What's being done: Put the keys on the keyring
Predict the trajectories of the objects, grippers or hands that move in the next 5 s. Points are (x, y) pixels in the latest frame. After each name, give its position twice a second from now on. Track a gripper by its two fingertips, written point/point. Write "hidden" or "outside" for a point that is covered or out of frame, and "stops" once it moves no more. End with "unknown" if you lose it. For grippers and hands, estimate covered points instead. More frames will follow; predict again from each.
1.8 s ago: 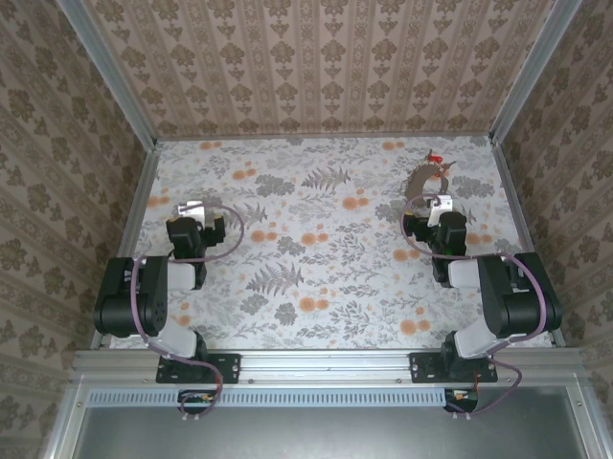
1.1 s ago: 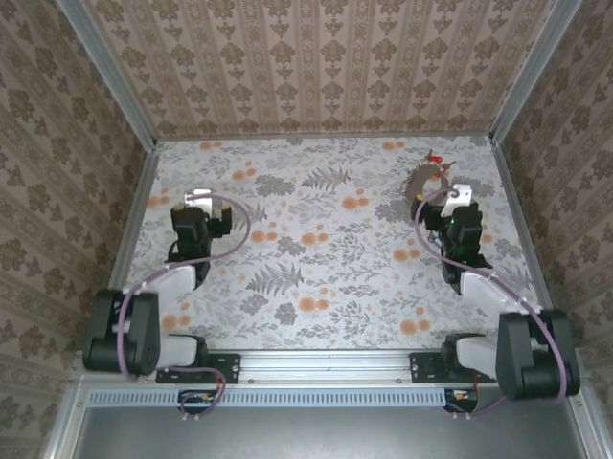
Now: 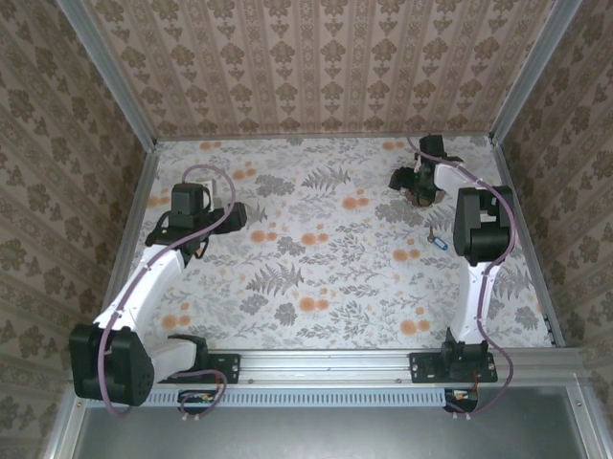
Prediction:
metal keyring plate: (426, 185) (372, 227) (325, 266) (306, 286) stops
robot's left gripper: (205, 215)/(239, 211) (199, 217)/(233, 212) (199, 224)/(234, 219) (219, 216)/(253, 218) (229, 212)/(263, 221) (223, 215)/(254, 217) (200, 225)/(225, 215) (200, 228)/(226, 217) stops
robot's right gripper: (395, 186)/(417, 194) (359, 208)/(382, 212) (284, 278)/(308, 272) (352, 231)/(374, 233) (406, 226)/(420, 233) (335, 255)/(345, 253) (293, 266)/(300, 263) (294, 262)/(300, 259) (291, 265)/(297, 263) (289, 267)/(298, 264) (295, 268)/(300, 266)

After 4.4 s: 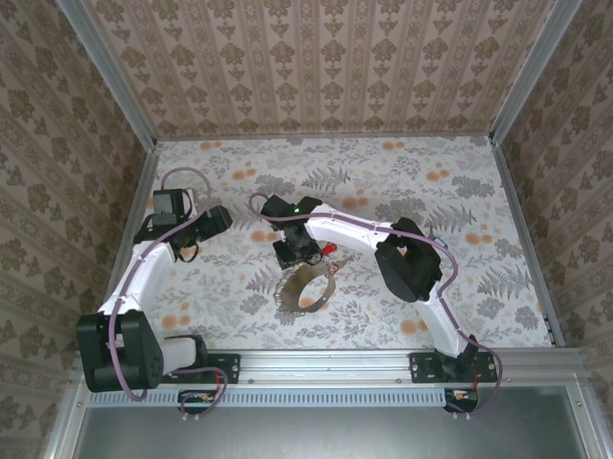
metal keyring plate: (306, 286) (306, 287) (307, 288) (310, 285) (318, 276) (314, 275) (308, 276) (304, 276) (303, 277) (306, 272) (308, 266)
key with red tag: (329, 249) (330, 249) (331, 249) (323, 251) (301, 256) hidden hidden hidden hidden hidden hidden
robot's left gripper: (201, 230)/(225, 219) (201, 230)/(225, 219) (200, 230)/(225, 218) (209, 218)/(232, 211) (262, 222)/(274, 244) (291, 257)/(293, 275) (297, 264)/(297, 273) (300, 259)/(300, 268) (304, 262)/(304, 262) (306, 249)/(306, 249) (309, 243)/(309, 243)
robot's right gripper: (288, 265)/(297, 262) (294, 269)/(300, 267) (300, 265)/(302, 265) (306, 261)/(306, 261) (305, 255)/(305, 255) (307, 264)/(307, 264) (305, 262)/(305, 261) (305, 263)/(305, 263) (306, 263)/(306, 261) (312, 264)/(313, 251) (312, 249)/(313, 241)

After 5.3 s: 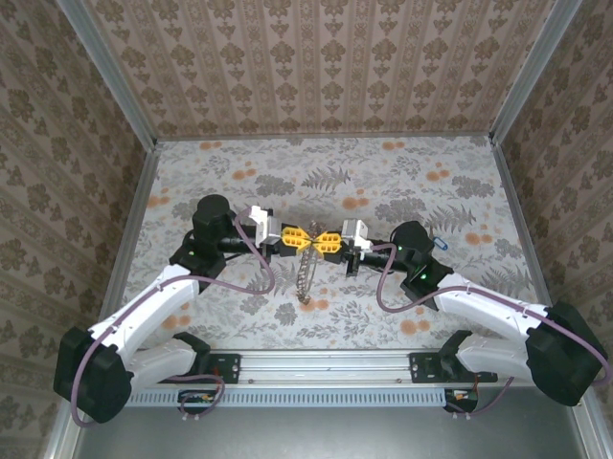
metal keyring plate: (309, 262) (311, 263) (313, 266) (314, 269) (314, 268) (308, 265) (316, 269) (320, 274) (318, 276) (315, 272) (316, 270)
robot's left gripper: (310, 242)/(310, 242) (310, 242)/(310, 243) (308, 245)/(308, 255) (310, 253)/(310, 253) (310, 250)/(310, 250) (313, 248)/(313, 248) (310, 245)/(310, 256) (314, 258)/(314, 260) (315, 261)/(315, 261) (313, 255)/(313, 255) (314, 252)/(314, 252)
robot's right gripper: (313, 245)/(313, 243) (314, 245)/(314, 243) (314, 249)/(314, 249) (314, 254)/(314, 254) (314, 257)/(315, 251) (314, 251)/(314, 250) (318, 255)/(318, 254) (319, 261)/(319, 261) (319, 263)/(319, 262) (320, 260)/(321, 256) (318, 258)/(319, 250)

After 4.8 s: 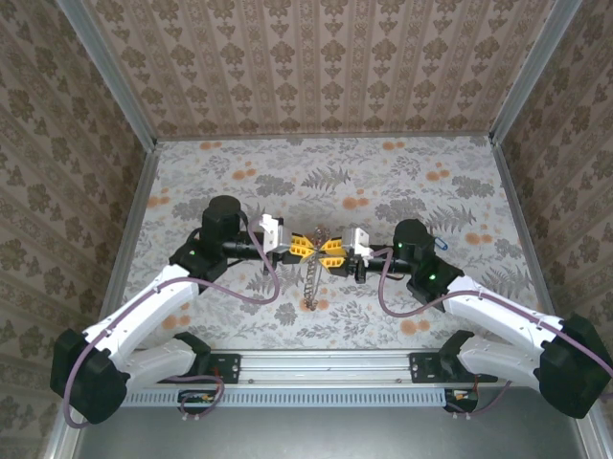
robot's left gripper: (313, 251)/(313, 251) (315, 253)/(315, 253) (315, 251)/(315, 251) (316, 251)/(316, 251) (315, 250)/(315, 263) (318, 258)/(317, 265) (319, 256)/(319, 261) (319, 260)/(319, 260) (316, 255)/(316, 256) (313, 258)/(313, 258) (313, 259)/(313, 259)
robot's right gripper: (318, 260)/(320, 251) (318, 254)/(318, 251) (319, 254)/(319, 252) (319, 253)/(319, 252) (322, 261)/(322, 260) (322, 259)/(322, 258) (322, 259)/(322, 259) (323, 261)/(326, 248) (377, 220)/(401, 212) (433, 227)/(448, 233) (426, 237)/(437, 240)

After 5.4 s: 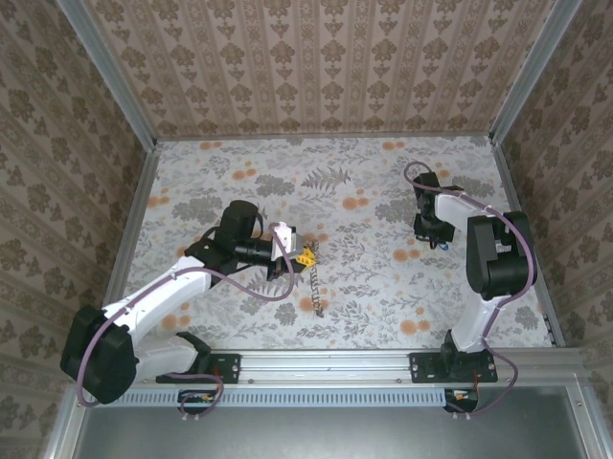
metal keyring plate: (315, 277) (315, 277) (305, 275) (276, 266) (278, 275) (286, 281) (296, 278) (306, 274) (314, 277) (322, 275) (333, 273)
key with blue tag: (438, 241) (439, 242) (435, 239) hidden hidden (283, 259) hidden hidden hidden hidden hidden
robot's left gripper: (314, 262)/(314, 262) (314, 262)/(314, 262) (304, 256)/(304, 256) (271, 248)/(271, 248) (267, 254)/(267, 255) (280, 262)/(280, 262) (300, 262)/(300, 262) (309, 258)/(309, 258) (317, 258)/(316, 258) (320, 256)/(320, 256) (316, 250)/(315, 255)
robot's right gripper: (432, 239)/(438, 240) (436, 239)/(438, 239) (412, 233)/(413, 233) (326, 243)/(326, 243) (282, 257)/(292, 257) (323, 229)/(332, 223) (313, 264)/(315, 244) (315, 269)/(315, 254) (317, 267)/(319, 254) (321, 258)/(321, 258) (330, 258)/(330, 258)

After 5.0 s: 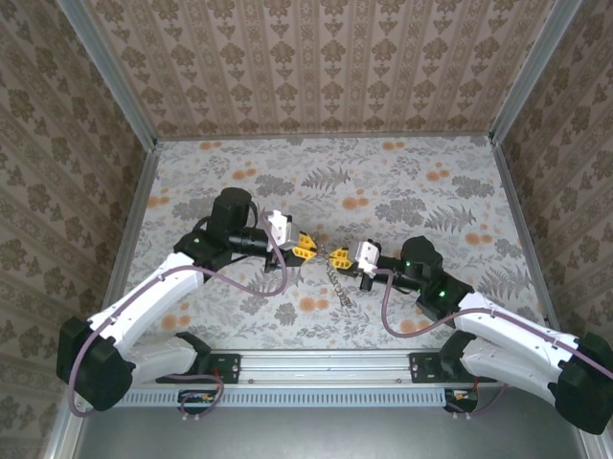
metal keyring plate: (333, 273) (327, 275) (326, 276) (329, 275) (326, 272) (326, 269) (329, 267) (324, 268) (321, 269) (324, 267) (324, 264)
key with red tag: hidden (317, 266) hidden hidden hidden (316, 250) (316, 252) (317, 251) hidden hidden hidden
robot's left gripper: (316, 250)/(315, 255) (319, 256)/(318, 264) (322, 260)/(321, 267) (322, 259)/(322, 266) (318, 255)/(319, 263) (321, 250)/(323, 261) (316, 254)/(318, 266) (318, 251)/(321, 260) (320, 253)/(320, 260) (317, 261)/(316, 269) (294, 252)/(297, 271)

